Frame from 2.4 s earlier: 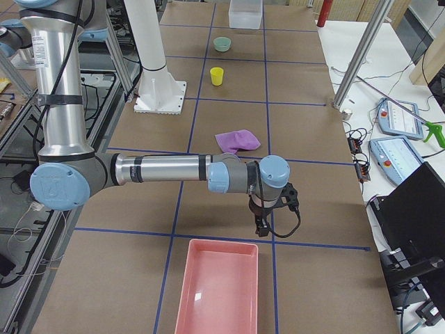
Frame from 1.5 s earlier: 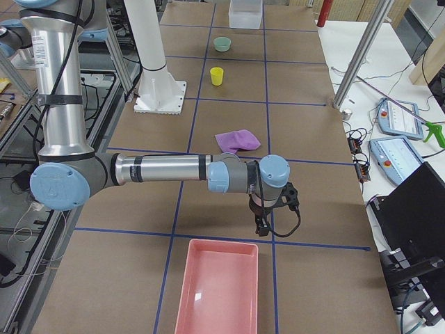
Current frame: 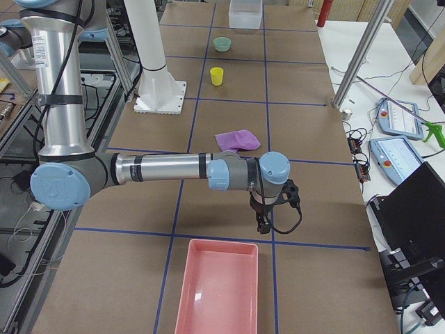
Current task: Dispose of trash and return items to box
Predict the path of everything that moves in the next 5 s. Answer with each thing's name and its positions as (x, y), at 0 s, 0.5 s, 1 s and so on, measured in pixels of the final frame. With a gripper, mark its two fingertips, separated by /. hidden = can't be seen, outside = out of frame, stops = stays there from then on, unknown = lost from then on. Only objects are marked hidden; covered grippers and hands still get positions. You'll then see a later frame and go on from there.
green bowl: (222, 44) (222, 44) (222, 44) (222, 44) (222, 44) (222, 44) (222, 44) (222, 44) (227, 38) (232, 32) (237, 26)
robot's left gripper: outside/(251, 1) outside/(252, 1) (252, 1)/(250, 6) (245, 13)/(242, 19) (239, 23)/(234, 29) (234, 32)/(230, 38) (233, 36)/(229, 41) (232, 39)/(228, 43) (229, 42)/(227, 44) (227, 41)/(227, 41) (237, 26)/(237, 26)
robot's right gripper: (254, 206)/(260, 230) (253, 203)/(260, 226) (253, 197)/(260, 220) (253, 194)/(260, 216) stops

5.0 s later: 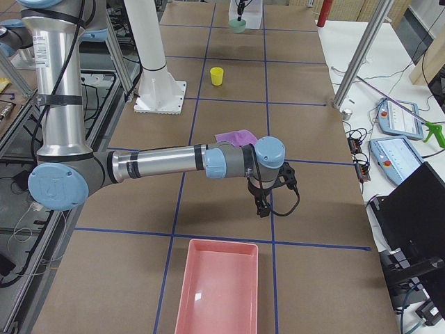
green bowl: (237, 26) hidden hidden (250, 3) (249, 6) stops
robot's left gripper: (238, 24)/(238, 24) (255, 1)/(255, 1) outside (250, 2)/(250, 2) (249, 4)/(249, 4) (253, 3)/(252, 4) outside (249, 13)/(249, 15) (233, 37)/(233, 40) (225, 58)/(225, 62) (222, 64)/(222, 69)

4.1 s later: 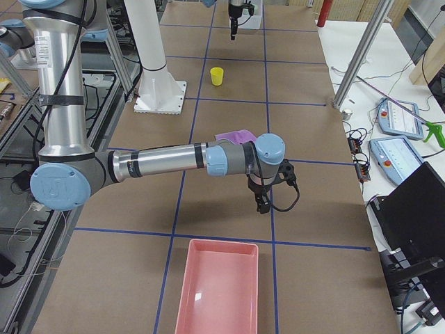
yellow cup: (217, 76) (217, 76) (217, 76) (218, 76) (219, 76) (221, 72) (227, 54) (241, 28) (252, 6) stops
robot's left gripper: (231, 41)/(232, 44) (224, 59)/(224, 63) (222, 65)/(222, 69) (219, 69)/(218, 74) (220, 71)/(220, 75) (220, 71)/(220, 71) (227, 51)/(227, 51) (242, 22)/(242, 22) (253, 4)/(253, 4) outside (252, 2)/(252, 2)

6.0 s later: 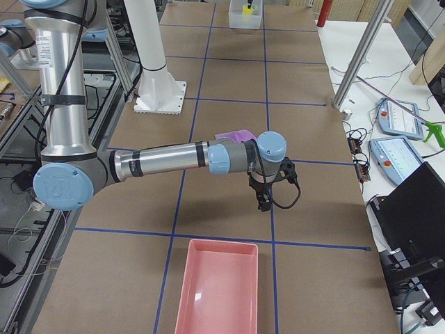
purple cloth: (237, 141) (237, 141) (237, 141) (237, 141) (237, 141) (237, 141) (237, 141) (238, 141) (241, 140) (242, 141) (230, 189)
robot's left gripper: (248, 12)/(248, 12) (248, 14)/(248, 14) (250, 12)/(248, 14) (256, 8)/(255, 11) (258, 12)/(259, 14) (257, 14)/(257, 16) stops
robot's right gripper: (252, 187)/(261, 208) (252, 187)/(260, 208) (252, 187)/(260, 208) (256, 179)/(262, 200) (254, 148)/(256, 165) (247, 132)/(245, 147) (245, 130)/(241, 144) (242, 132)/(238, 143) (242, 136)/(241, 137) (248, 130)/(248, 131) (248, 159)/(248, 160)

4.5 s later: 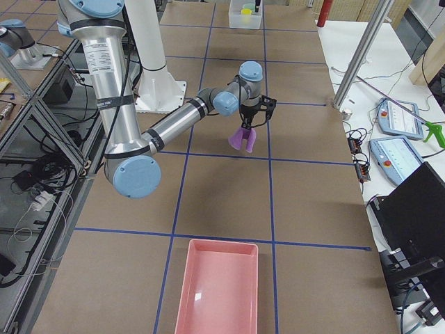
purple cloth: (243, 139) (231, 187) (219, 235) (207, 283) (207, 290) (207, 294) stops
robot's left gripper: (255, 13)/(255, 15) (254, 13)/(254, 15) (254, 13)/(254, 15) (254, 13)/(254, 15) (254, 13)/(254, 15) (254, 13)/(254, 15) (255, 11)/(255, 14) (257, 7)/(256, 12) (255, 6)/(253, 12) (253, 5)/(251, 10) (254, 1)/(253, 7)
robot's right gripper: (248, 130)/(248, 130) (248, 158)/(248, 158) (238, 220)/(238, 221) (213, 270)/(213, 270) (208, 283)/(208, 284) (225, 250)/(227, 274) (253, 189)/(257, 211) (257, 161)/(260, 180) (251, 180)/(256, 201) (250, 188)/(255, 210) (250, 187)/(255, 209)

